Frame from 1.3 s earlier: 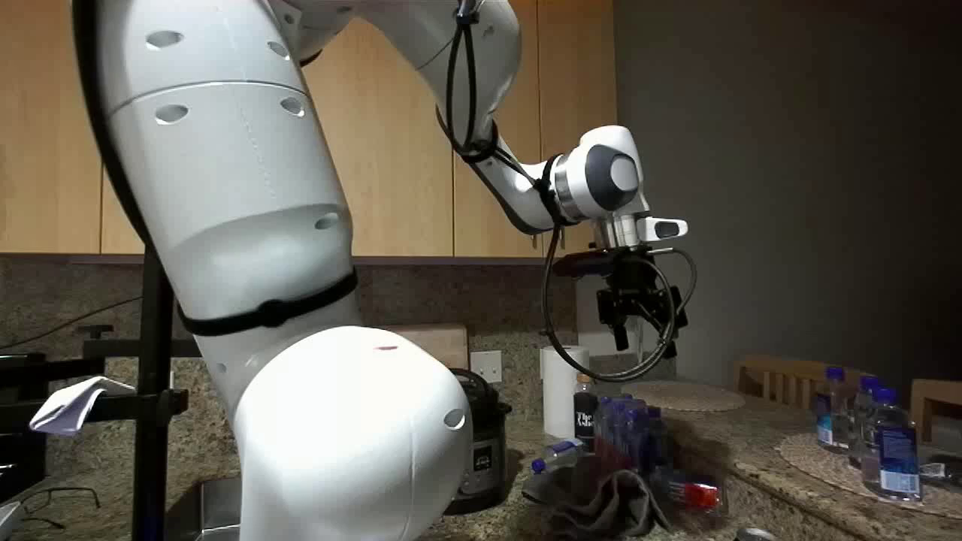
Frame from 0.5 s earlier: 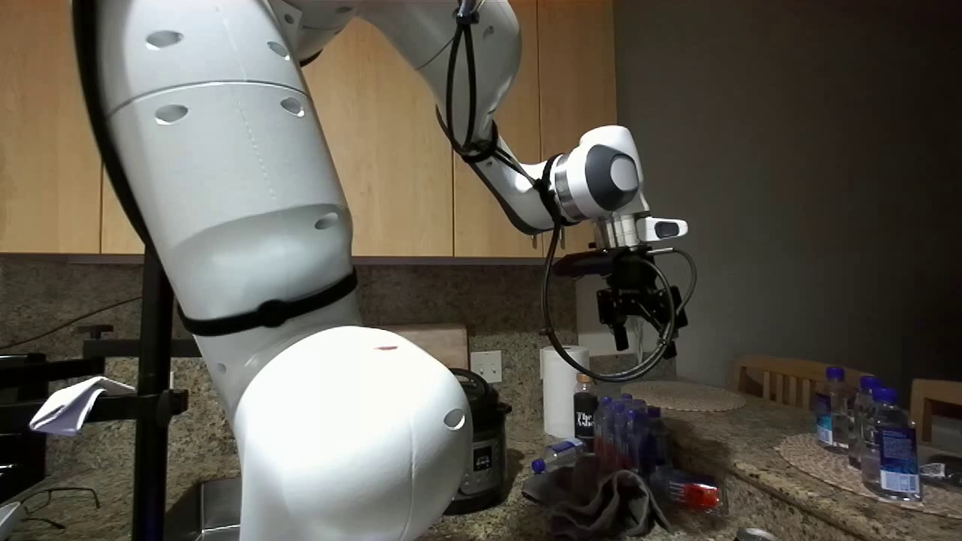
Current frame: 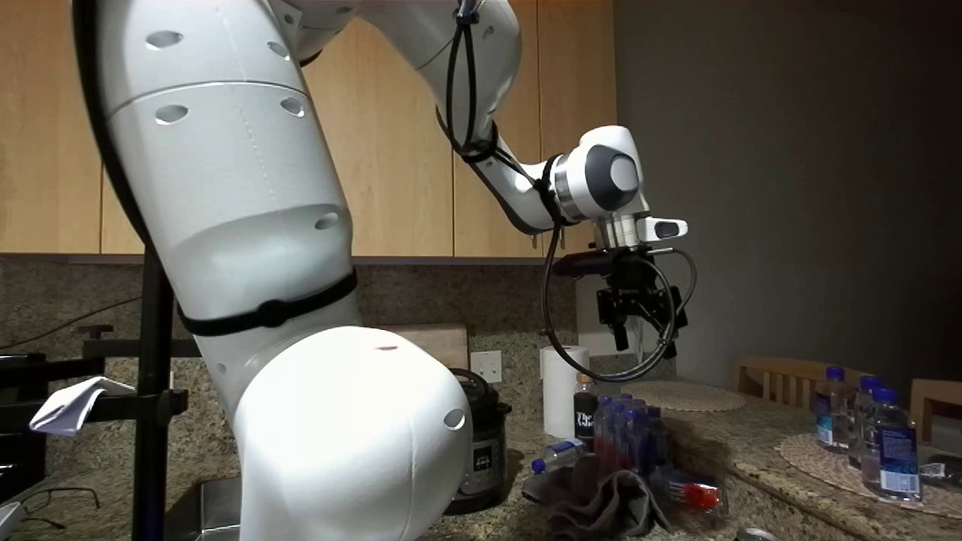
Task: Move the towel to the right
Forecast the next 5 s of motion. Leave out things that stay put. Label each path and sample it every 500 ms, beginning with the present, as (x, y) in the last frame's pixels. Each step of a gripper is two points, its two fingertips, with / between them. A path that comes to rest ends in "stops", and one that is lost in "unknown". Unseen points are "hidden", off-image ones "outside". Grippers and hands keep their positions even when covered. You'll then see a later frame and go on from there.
gripper: (668, 357)/(626, 350) (668, 357)/(626, 350) (668, 357)/(626, 350) (647, 352)/(610, 345) (630, 364)/(600, 353) (639, 398)/(609, 383) (635, 419)/(607, 403) (633, 437)/(605, 419) (630, 470)/(604, 446) (632, 490)/(604, 463) (631, 497)/(604, 468)

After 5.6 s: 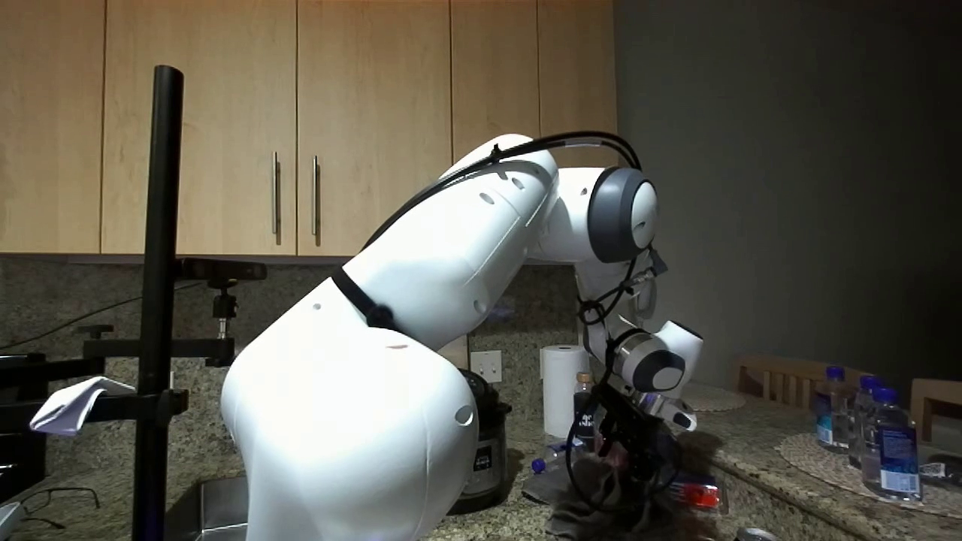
gray towel: (601, 500) (601, 500) (603, 500) (600, 497) (619, 491) (664, 486) (703, 485) (726, 485) (737, 489) (748, 509) (770, 517)
gripper: (625, 486)/(602, 457) (616, 483)/(605, 469) (609, 481)/(607, 478) (599, 465)/(596, 462) (606, 442)/(604, 440) (641, 425)/(638, 423) (690, 435)/(686, 433) (709, 443)/(704, 442) (723, 440)/(719, 438) (739, 472)/(733, 470) (772, 485)/(766, 482)

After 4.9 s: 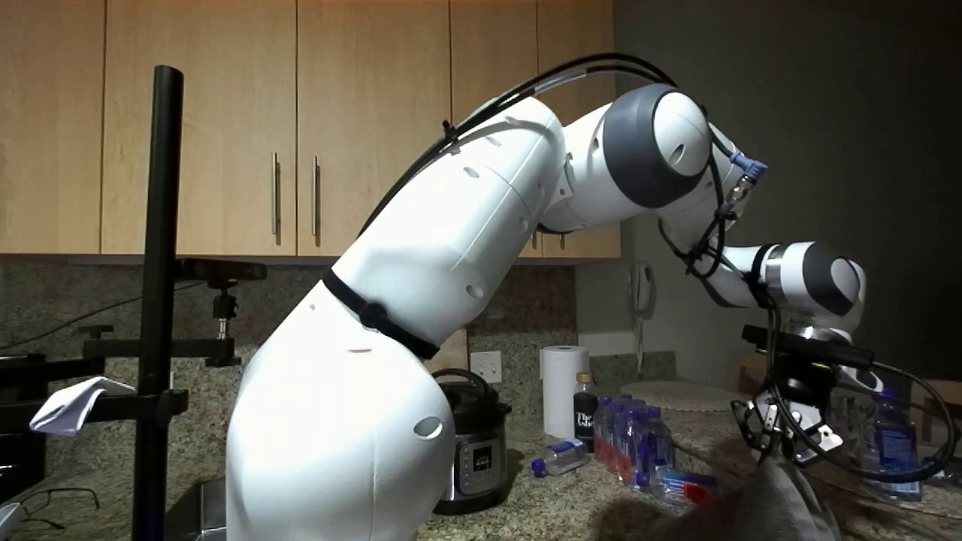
gray towel: (767, 517) (789, 520) (792, 528) (772, 532) (755, 532) stops
gripper: (767, 486)/(761, 483) (799, 491)/(793, 488) (805, 524)/(799, 521) (811, 539)/(804, 536) outside outside/(797, 536) (877, 537)/(794, 501) (876, 520)/(795, 487) (883, 482)/(804, 457) (888, 459)/(813, 439) (881, 430)/(811, 413)

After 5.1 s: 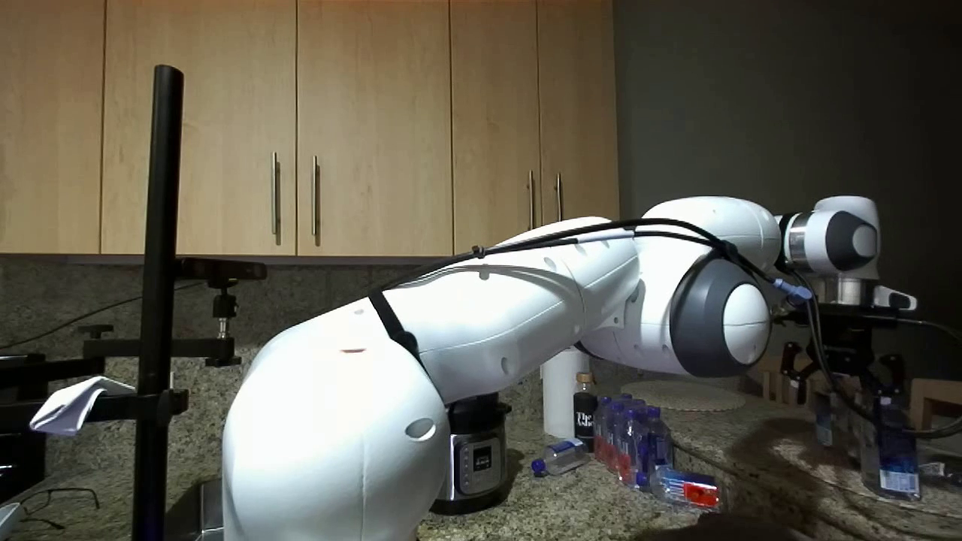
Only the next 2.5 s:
gripper: (876, 419)/(807, 405) (868, 381)/(800, 373) (901, 343)/(831, 339) (925, 332)/(851, 329) (924, 319)/(850, 318) (923, 319)/(849, 318)

